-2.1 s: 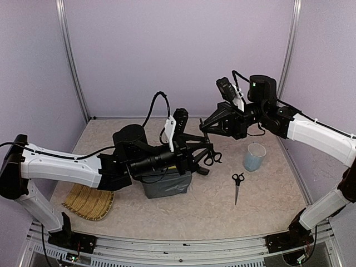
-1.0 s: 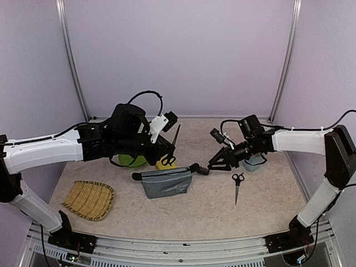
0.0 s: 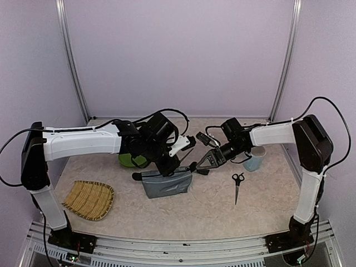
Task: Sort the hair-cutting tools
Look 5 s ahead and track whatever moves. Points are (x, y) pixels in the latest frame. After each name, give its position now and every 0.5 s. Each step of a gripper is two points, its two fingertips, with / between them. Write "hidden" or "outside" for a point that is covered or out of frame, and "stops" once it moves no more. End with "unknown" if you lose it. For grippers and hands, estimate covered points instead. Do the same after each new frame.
black-handled scissors with silver blades: (238, 185) (238, 185) (238, 185) (238, 185) (238, 185) (238, 185) (234, 185) (226, 191) stops
robot's left gripper: (178, 165)/(178, 166) (169, 180)/(169, 180) (164, 181)/(168, 188) (171, 156)/(179, 165) (188, 158)/(196, 167) (185, 168)/(192, 176) (187, 167)/(194, 175) (200, 188)/(207, 196) (209, 202)/(216, 208) (213, 205)/(217, 208) (211, 205)/(212, 205)
robot's right gripper: (197, 168)/(197, 168) (197, 166)/(197, 166) (198, 164)/(198, 164) (220, 157)/(220, 151) (236, 173)/(235, 168) (242, 177)/(240, 173) (241, 177)/(240, 176) (234, 185)/(234, 185) (231, 187)/(231, 186) stops

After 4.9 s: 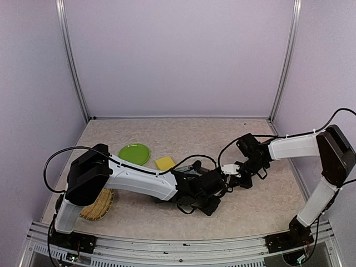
black-handled scissors with silver blades: (224, 191) (220, 194) (221, 189) (228, 190) (228, 185) (184, 150) (166, 168) (170, 178) stops
robot's left gripper: (212, 204)/(213, 205) (207, 206)/(208, 206) (206, 201)/(207, 201) (212, 203)/(212, 203) (203, 193)/(208, 195) (147, 169)/(154, 170) (143, 183)/(145, 183) (141, 183)/(147, 182) (142, 192)/(146, 190) (148, 189)/(148, 189) (147, 188)/(147, 188)
robot's right gripper: (230, 187)/(230, 187) (235, 187)/(234, 179) (233, 194)/(230, 181) (233, 194)/(230, 184) (231, 186)/(231, 184) (195, 153)/(195, 151) (176, 170)/(175, 168) (179, 179)/(178, 177) (182, 180)/(181, 179) (184, 177)/(183, 175) (185, 179)/(184, 177)

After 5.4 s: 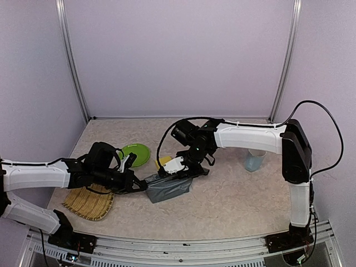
grey zipper pouch: (169, 186) (169, 185) (169, 184) (169, 185) (169, 184) (170, 183) (171, 182) (176, 181) (185, 181) (198, 194) (200, 194)
robot's left gripper: (145, 188)/(145, 188) (143, 187)/(143, 187) (143, 186)/(143, 186) (143, 186)/(143, 186) (144, 185)/(144, 185) (145, 183)/(145, 183) (147, 183)/(147, 183) (148, 181)/(149, 181) (155, 179)/(156, 179) (168, 200)/(170, 200) (158, 150)/(165, 151)
robot's right gripper: (182, 177)/(181, 175) (184, 177)/(183, 175) (185, 174)/(185, 172) (186, 176)/(186, 174) (187, 181)/(184, 173) (201, 164)/(201, 155) (198, 176)/(198, 171) (200, 173)/(200, 172) (215, 172)/(215, 172) (229, 186)/(229, 185) (233, 168)/(233, 161)

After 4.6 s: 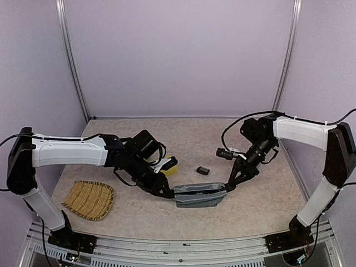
black clipper comb guard: (203, 171) (203, 171) (203, 171) (203, 171) (203, 175) (205, 168) (204, 152) (198, 152) (195, 155) stops
robot's left gripper: (166, 195)/(170, 196) (160, 146)/(167, 147) (176, 181)/(181, 184) (177, 195)/(181, 200) (175, 190)/(179, 194) (172, 181)/(177, 185) (170, 170)/(175, 174) (181, 145)/(185, 153) (188, 153)/(191, 161) (189, 155)/(191, 160) (190, 158)/(191, 160)
robot's right gripper: (231, 185)/(230, 182) (229, 161)/(230, 152) (211, 165)/(213, 155) (201, 177)/(203, 165) (198, 181)/(200, 168) (202, 171)/(203, 167) (202, 150)/(203, 149) (196, 153)/(195, 152) (194, 156)/(194, 155) stops

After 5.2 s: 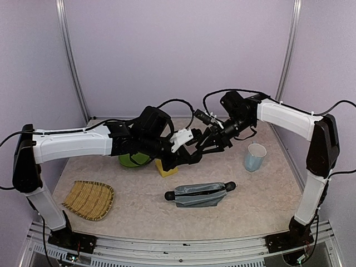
black clipper comb guard: (195, 157) (200, 169) (207, 186) (206, 190) hidden hidden hidden hidden hidden hidden hidden
yellow sponge: (166, 166) (166, 166) hidden hidden hidden (166, 166) hidden (166, 166) (166, 166) (172, 159) (199, 134)
robot's left gripper: (191, 159)/(191, 161) (197, 179)/(197, 180) (202, 190)/(202, 192) (201, 194)/(201, 196) (198, 191)/(198, 192) (194, 187)/(194, 193) (189, 169)/(192, 180) (154, 149)/(162, 151) (156, 166)/(163, 165) (164, 161)/(164, 161) (194, 131)/(194, 131)
robot's right gripper: (200, 152)/(197, 148) (221, 162)/(219, 154) (228, 182)/(228, 175) (228, 189)/(228, 183) (228, 191)/(228, 190) (227, 190)/(227, 189) (227, 189)/(227, 187) (229, 184)/(229, 175) (231, 171)/(234, 156) (229, 141)/(234, 131) (212, 128)/(215, 122)

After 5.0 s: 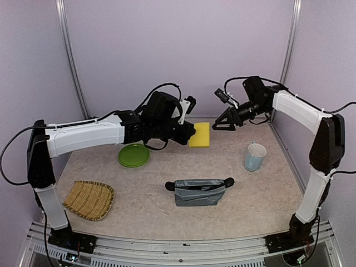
yellow sponge: (199, 135) (201, 131) (202, 136) (203, 133) (204, 132) (204, 132) (198, 146) (162, 138) (178, 141) (201, 174) hidden
robot's left gripper: (193, 132)/(193, 132) (196, 127)/(196, 128) (181, 128)/(192, 130) (195, 128)/(202, 128) (200, 131)/(203, 131) (204, 131)/(206, 130) (198, 143)/(199, 143) (162, 135)/(162, 136) (178, 137)/(178, 138) (199, 179)/(199, 179) (202, 184)/(202, 184)
robot's right gripper: (213, 128)/(216, 123) (206, 130)/(207, 128) (207, 136)/(207, 135) (208, 132)/(208, 132) (208, 132)/(208, 132) (208, 132)/(208, 132) (225, 155)/(224, 149) (208, 179)/(208, 168) (203, 180)/(203, 178) (202, 177)/(202, 176) (201, 177)/(201, 177)

